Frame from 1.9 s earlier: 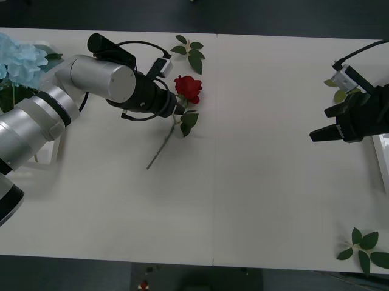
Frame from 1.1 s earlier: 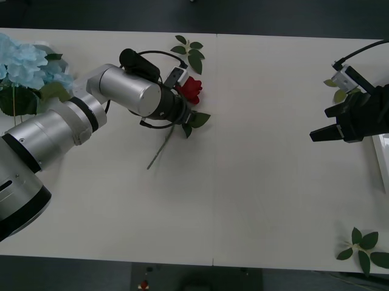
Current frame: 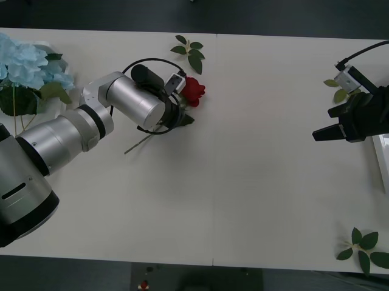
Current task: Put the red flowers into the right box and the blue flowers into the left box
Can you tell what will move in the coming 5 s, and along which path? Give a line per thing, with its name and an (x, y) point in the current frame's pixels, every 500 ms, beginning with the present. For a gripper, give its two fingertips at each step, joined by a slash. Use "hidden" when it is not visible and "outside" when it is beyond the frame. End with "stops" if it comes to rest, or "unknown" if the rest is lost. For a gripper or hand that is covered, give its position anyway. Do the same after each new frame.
red rose with stem: (173, 112) (172, 109) (171, 107) (159, 83) (146, 59) (134, 36) (158, 37) (190, 40) (226, 47) (243, 51) (246, 52)
robot's left gripper: (175, 114)/(171, 112) (173, 113)/(173, 113) (171, 108)/(171, 107) (139, 84)/(139, 84) (98, 42)/(98, 42) (135, 23)/(135, 23) (160, 25)/(160, 25) (193, 23)/(193, 23) (220, 40)/(220, 40) (239, 50)/(239, 50) (241, 52)/(241, 52)
robot's right gripper: (315, 134)/(329, 114) (315, 134)/(329, 114) (315, 134)/(328, 114) (309, 125)/(322, 109) (320, 90)/(327, 80) (340, 80)/(332, 80) (349, 121)/(338, 124) (282, 129)/(290, 125) (221, 113)/(240, 115) (202, 90)/(221, 97) (194, 102)/(212, 107)

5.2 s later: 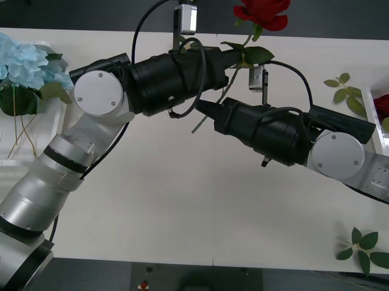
red rose with stem: (246, 52) (247, 53) (309, 52) (371, 50) hidden hidden hidden hidden hidden hidden hidden
robot's left gripper: (241, 52)/(241, 52) (244, 50)/(239, 50) (255, 48)/(231, 49) outside/(183, 11) (122, 33)/(106, 28) (103, 110)/(99, 97) (106, 136)/(108, 104) (134, 152)/(137, 120) (142, 162)/(146, 130) (133, 175)/(140, 137) (133, 170)/(139, 132)
robot's right gripper: (198, 103)/(209, 106) (205, 104)/(206, 104) (228, 104)/(229, 104) (345, 95)/(346, 95) outside outside outside outside outside (382, 101)/(376, 76) (339, 135)/(333, 109)

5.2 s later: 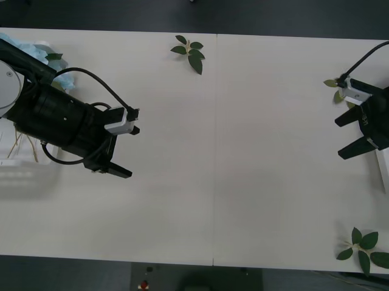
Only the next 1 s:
robot's left gripper: (131, 172)/(138, 134) (101, 160)/(112, 122) (101, 160)/(112, 122)
robot's right gripper: (340, 152)/(337, 124) (337, 136)/(339, 107) (337, 136)/(338, 107)

